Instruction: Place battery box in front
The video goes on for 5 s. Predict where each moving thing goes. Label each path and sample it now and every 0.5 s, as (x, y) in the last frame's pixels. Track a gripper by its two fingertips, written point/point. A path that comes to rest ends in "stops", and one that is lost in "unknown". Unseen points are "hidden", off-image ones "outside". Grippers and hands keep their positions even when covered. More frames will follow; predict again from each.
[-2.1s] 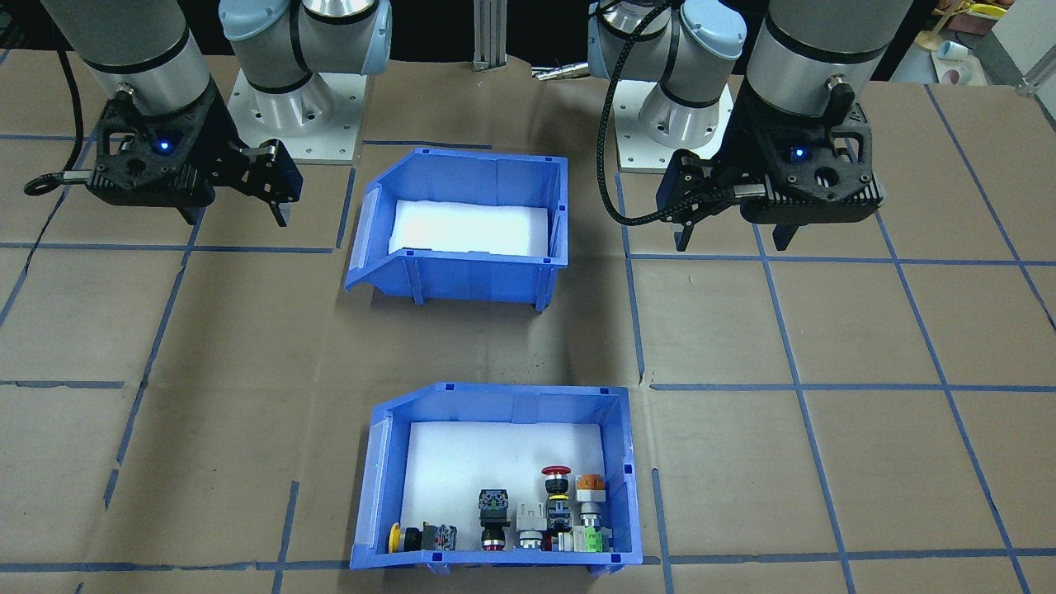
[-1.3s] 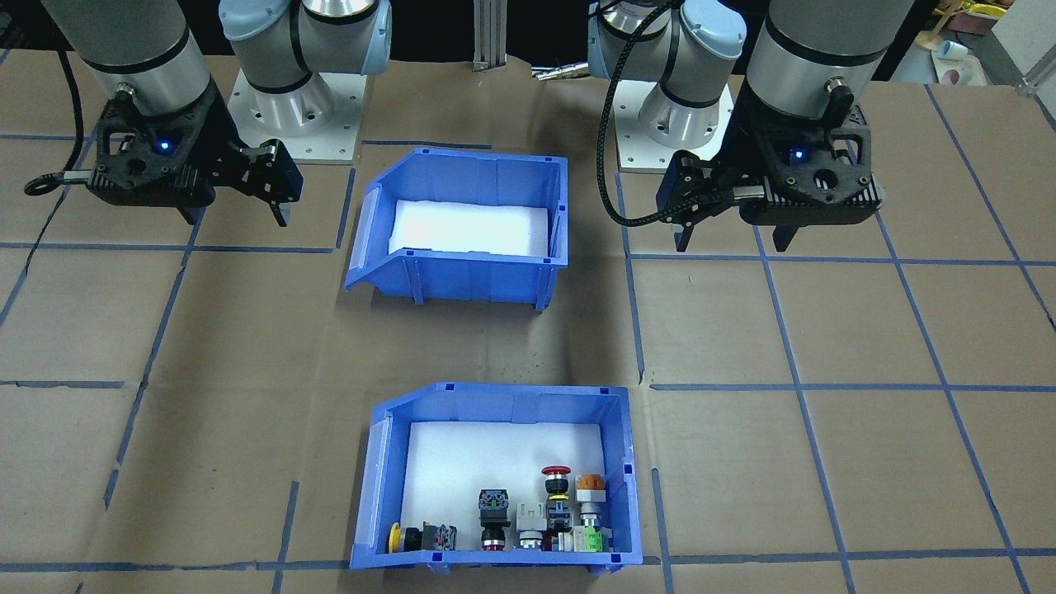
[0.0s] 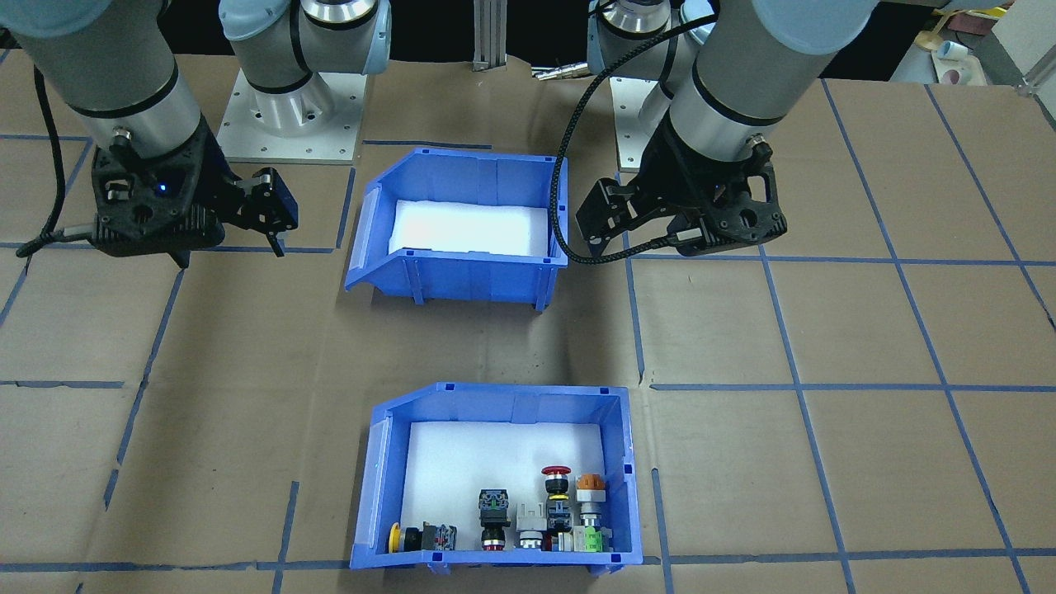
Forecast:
blue bin with push buttons: (498, 477) (498, 477) (498, 477) (498, 477) (498, 477) (498, 477) (498, 477) (498, 477) (498, 477) (468, 494) (421, 513)
left gripper: (183, 267)/(279, 256) (215, 353)/(299, 307) (259, 410)/(313, 372) (316, 453)/(341, 427) (431, 450)/(446, 426) (546, 446)/(551, 426) (551, 442)/(553, 424) (543, 438)/(545, 423) (535, 435)/(536, 421) (495, 447)/(496, 433) (437, 462)/(438, 447)
right gripper: (596, 257)/(691, 252) (577, 231)/(661, 220) (545, 206)/(602, 192) (517, 183)/(548, 166) (517, 169)/(537, 153) (518, 156)/(526, 140) (511, 159)/(517, 144) (504, 163)/(509, 150) (497, 167)/(500, 156) (490, 170)/(493, 159) (487, 175)/(491, 165)

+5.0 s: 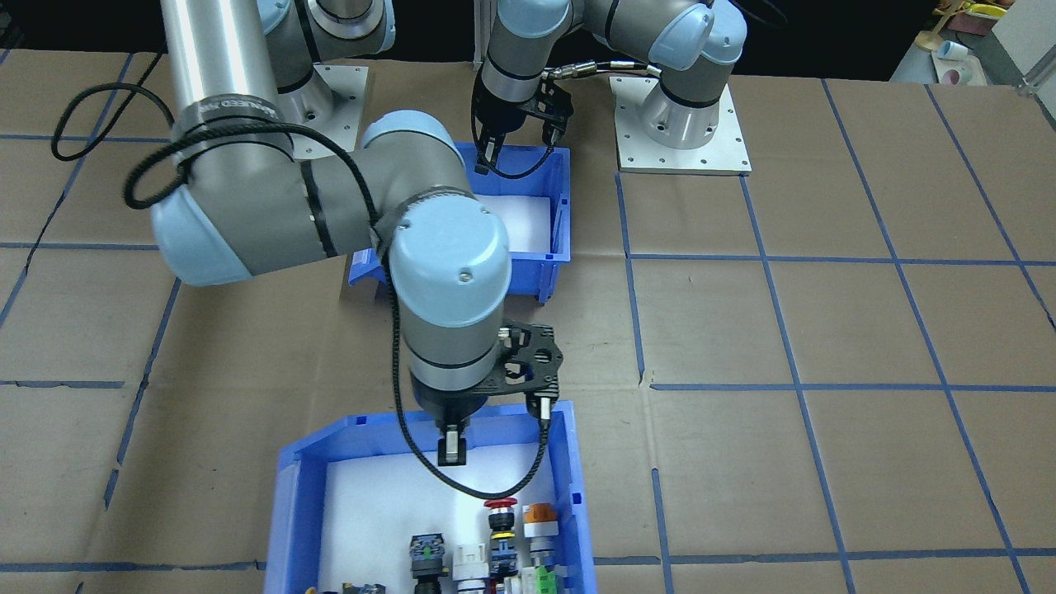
blue bin with black batteries: (465, 223) (518, 270) (570, 317) (579, 360) (535, 397) (491, 434) (462, 459) stops
blue bin with push buttons: (432, 513) (305, 513) (178, 513) (112, 489) (119, 434) (126, 379) (142, 336) (175, 313) (211, 291) (270, 278) (330, 265)
left gripper: (450, 462)/(452, 447) (292, 464)/(296, 450) (133, 466)/(140, 452) (54, 440)/(62, 427) (71, 381)/(78, 369) (88, 322)/(93, 311) (113, 275)/(118, 265) (155, 253)/(158, 244) (198, 232)/(201, 223) (267, 219)/(270, 211) (336, 206)/(338, 198)
right gripper: (483, 172)/(487, 162) (529, 214)/(533, 203) (575, 256)/(580, 245) (585, 298)/(590, 286) (552, 340)/(556, 327) (519, 381)/(522, 369) (499, 407)/(504, 392) (505, 401)/(515, 380) (514, 392)/(529, 366) (554, 338)/(593, 322) (594, 283)/(656, 279)

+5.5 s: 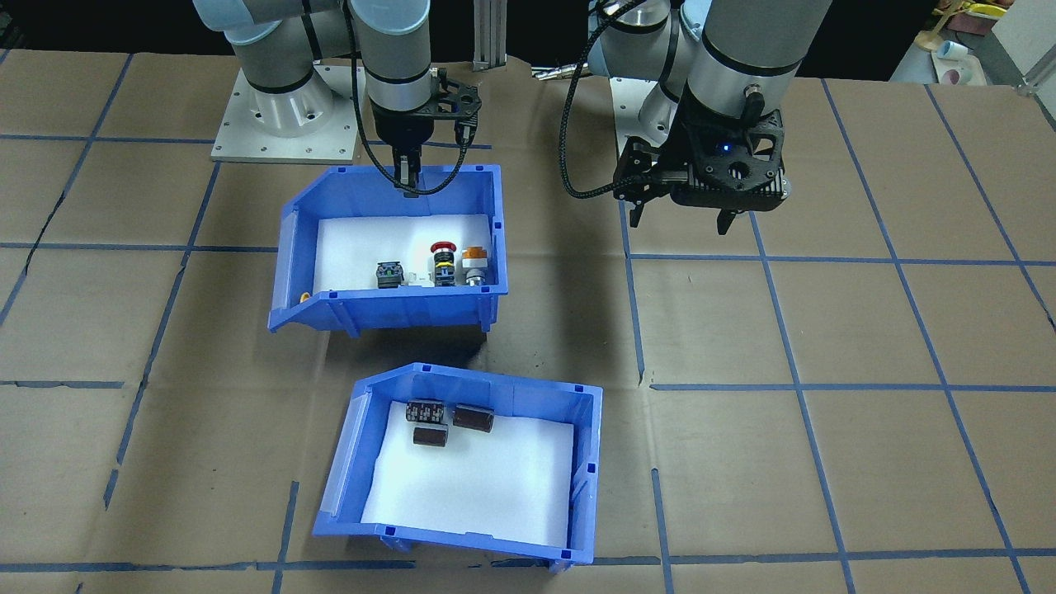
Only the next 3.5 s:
blue bin with push buttons: (393, 251) (406, 255) (419, 260) (424, 260) stops
left gripper: (408, 193)/(409, 185) (422, 200)/(424, 191) (437, 206)/(438, 198) (433, 211)/(438, 198) (422, 216)/(432, 196) (412, 221)/(426, 194) (349, 224)/(387, 197) (254, 227)/(328, 204)
right gripper: (635, 226)/(723, 233) (637, 215)/(726, 222) (638, 204)/(729, 212) stops

